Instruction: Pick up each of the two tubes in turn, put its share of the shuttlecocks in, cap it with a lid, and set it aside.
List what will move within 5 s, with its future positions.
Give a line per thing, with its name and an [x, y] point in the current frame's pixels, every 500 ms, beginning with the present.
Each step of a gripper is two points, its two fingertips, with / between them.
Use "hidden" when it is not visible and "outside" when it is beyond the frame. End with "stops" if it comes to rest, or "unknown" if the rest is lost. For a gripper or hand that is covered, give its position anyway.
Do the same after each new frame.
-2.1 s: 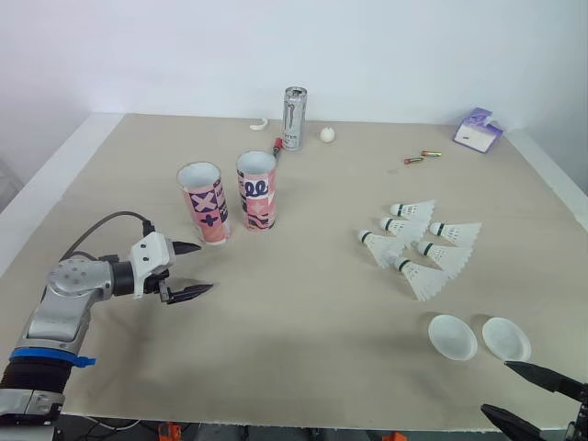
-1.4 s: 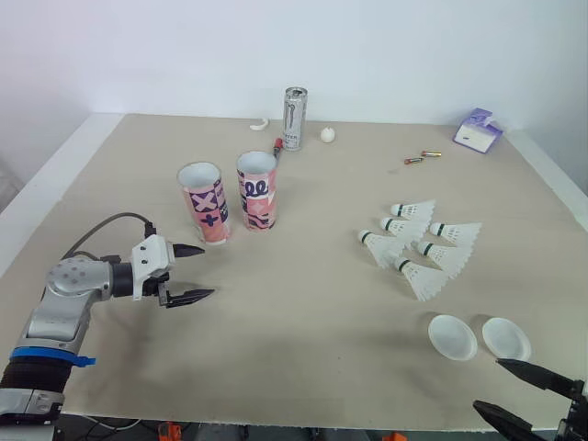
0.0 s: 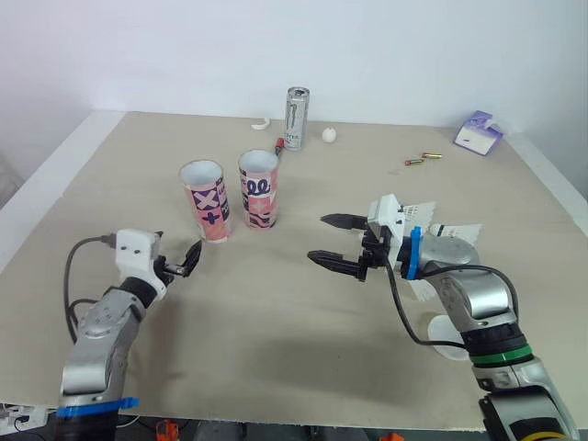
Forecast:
pink tube with purple X pattern: [204, 202] [204, 202] [203, 200] [202, 198] [199, 201] [193, 208] [232, 240] [284, 258] [306, 259] [312, 260] [315, 259]
left gripper: [163, 232]/[201, 240] [183, 224]/[217, 235] [190, 219]/[224, 231] [195, 215]/[229, 227] [194, 215]/[223, 231] [188, 218]/[211, 240] [222, 247]/[229, 277] [260, 260]/[260, 289] [277, 260]/[277, 289] [280, 260]/[280, 289] [283, 260]/[283, 288]
right gripper: [320, 218]/[307, 254] [317, 216]/[305, 252] [319, 215]/[305, 251] [321, 214]/[306, 249] [324, 215]/[309, 250] [329, 216]/[313, 253] [336, 235]/[320, 278] [359, 249]/[342, 292] [426, 271]/[394, 291] [454, 293]/[417, 300] [443, 284]/[409, 285]

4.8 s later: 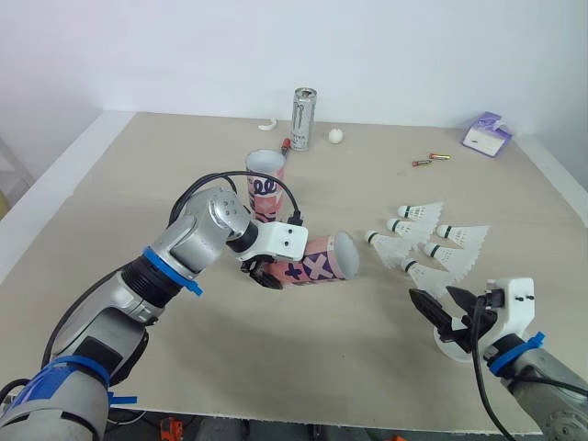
white shuttlecock: [429, 278] [430, 277] [431, 275] [430, 261] [375, 225] [367, 235] [349, 241] [339, 244] stops
white shuttlecock: [390, 248] [390, 248] [390, 248] [391, 248] [395, 250] [395, 250] [395, 250] [395, 250] [395, 250] [394, 246] [407, 221]
right gripper: [446, 287]/[409, 289] [440, 280]/[410, 280] [432, 279]/[414, 278] [427, 269]/[419, 271] [377, 241]/[371, 244] [376, 249]/[367, 252] [408, 247]/[382, 256] [418, 249]/[383, 259] [400, 252]/[367, 255] [389, 246]/[375, 247] [399, 225]/[392, 227]

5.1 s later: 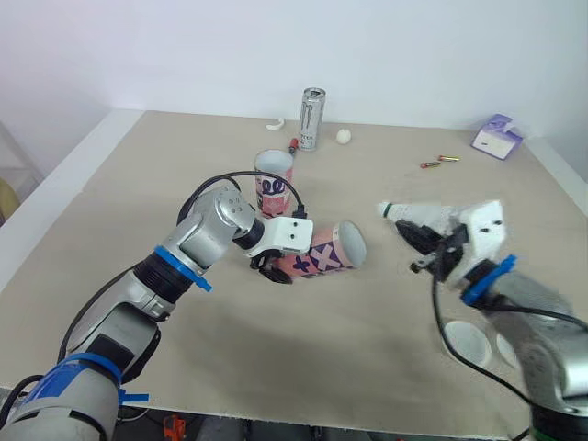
white shuttlecock: [411, 215] [391, 230] [368, 241] [355, 244] [344, 246] [344, 246] [344, 246] [344, 246] [344, 246] hidden hidden
white shuttlecock: hidden [460, 261] hidden hidden [460, 261] [460, 261] [461, 260] [446, 255] [404, 245] [368, 243] [350, 247]
right gripper: [402, 220]/[395, 222] [391, 245]/[385, 248] [386, 253]/[372, 260] [444, 254]/[413, 262] [486, 257]/[444, 263] [470, 263]/[432, 266] [456, 265]/[445, 265] [442, 263]/[434, 263] [405, 258]/[398, 260] [378, 247]/[371, 261] [381, 207]/[370, 252]

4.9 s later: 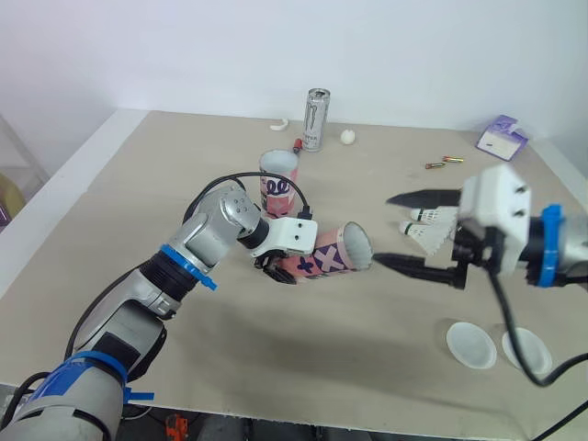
pink tube with purple X pattern: [326, 252] [326, 252] [322, 250] [319, 249] [323, 249] [339, 253] [349, 257] [351, 265] [354, 273] stops
white shuttlecock: [350, 247] [350, 247] hidden hidden [345, 245] [353, 243] [356, 241] [357, 250] [358, 259] stops
left gripper: [297, 255]/[297, 284] [297, 255]/[297, 284] [294, 254]/[294, 283] [291, 253]/[291, 282] [295, 254]/[295, 282] [318, 262]/[323, 293] [339, 265]/[347, 301] [343, 271]/[351, 307] [347, 277]/[355, 313] stops
right gripper: [386, 201]/[372, 256] [362, 228]/[361, 234] [343, 237]/[342, 243] [334, 240]/[333, 245] [348, 234]/[347, 239] [409, 245]/[407, 249] [452, 262]/[447, 271] [473, 280]/[461, 302] [493, 298]/[474, 333] [481, 310]/[466, 344] [472, 330]/[469, 334]

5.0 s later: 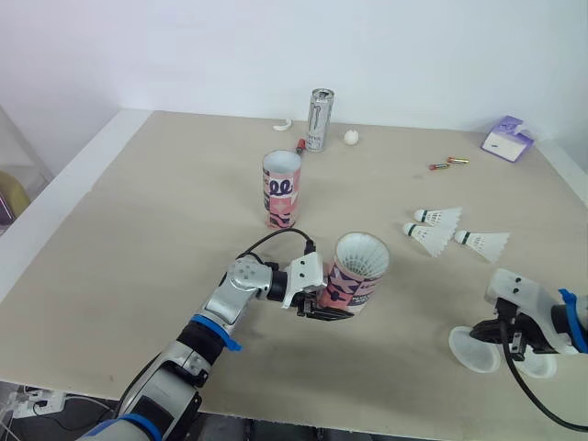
white round plastic lid: [474, 349] [453, 277] [392, 259] [368, 252] [366, 251] [365, 252] [364, 250] [361, 249] [356, 248] [352, 248] [357, 252]
right gripper: [472, 330]/[469, 334] [451, 253]/[448, 258] [380, 231]/[380, 238] [356, 226]/[356, 233] [353, 227]/[354, 235] [350, 207]/[356, 237] [364, 187]/[362, 213] [344, 246]/[344, 252] [344, 244]/[343, 250] [344, 243]/[343, 248] [352, 232]/[350, 237]

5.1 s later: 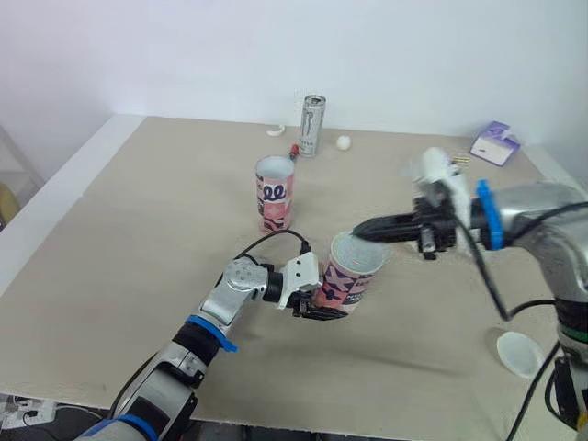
pink tube with purple X pattern: [350, 274] [346, 273] [348, 277] [349, 280] [341, 278] [385, 258] [429, 238] [555, 250] hidden [586, 301] [585, 306]
white round plastic lid: [358, 253] [354, 251] [356, 256] [356, 260] [345, 256] [399, 232] [453, 207] hidden hidden hidden hidden
left gripper: [341, 278]/[348, 314] [338, 277]/[345, 313] [325, 275]/[328, 315] [312, 273]/[312, 318] [300, 277]/[300, 322] [299, 277]/[299, 322] [298, 278]/[298, 323] [304, 275]/[305, 321] [305, 274]/[308, 321] [305, 275]/[308, 321] [312, 273]/[314, 321]
right gripper: [354, 229]/[352, 234] [409, 269]/[402, 286] [379, 278]/[364, 306] [352, 285]/[329, 321] [336, 288]/[311, 316] [368, 270]/[341, 292] [399, 252]/[371, 268] [526, 255]/[504, 261] [582, 279]/[564, 283] [586, 292]/[568, 296] [586, 301]/[562, 309]

